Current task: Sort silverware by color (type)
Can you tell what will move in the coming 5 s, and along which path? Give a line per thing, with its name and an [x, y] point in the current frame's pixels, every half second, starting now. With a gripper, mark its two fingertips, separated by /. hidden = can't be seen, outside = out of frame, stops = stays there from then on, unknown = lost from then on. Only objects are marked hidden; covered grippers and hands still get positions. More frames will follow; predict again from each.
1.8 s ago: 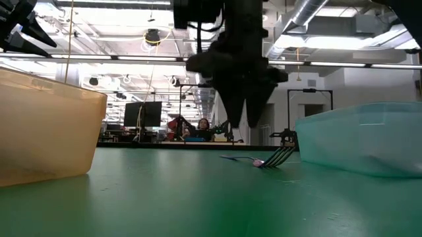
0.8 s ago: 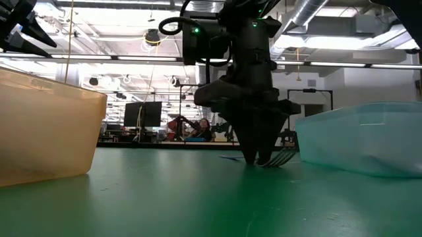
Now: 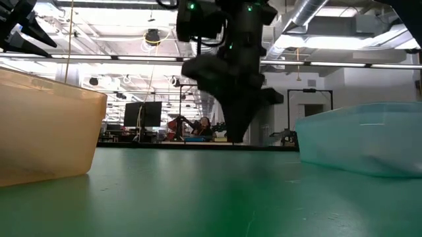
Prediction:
metal fork: [245, 140] [259, 76] [340, 13] hidden hidden hidden hidden hidden hidden hidden hidden
robot's right gripper: [235, 144]/[236, 144] [248, 82]/[249, 82] [348, 18]/[348, 18] outside outside outside outside outside outside outside outside

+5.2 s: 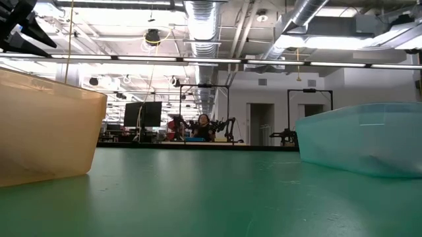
robot's right gripper: outside outside outside outside/[301, 7] outside outside outside [337, 10]/[336, 22] [324, 44]/[322, 56] [322, 70]/[323, 78] [320, 80]/[321, 87]

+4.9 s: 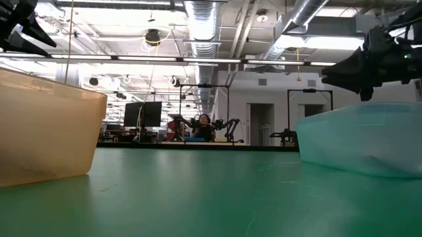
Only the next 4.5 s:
robot's right gripper: [321, 76]/[322, 83] [319, 87]/[321, 93] stops

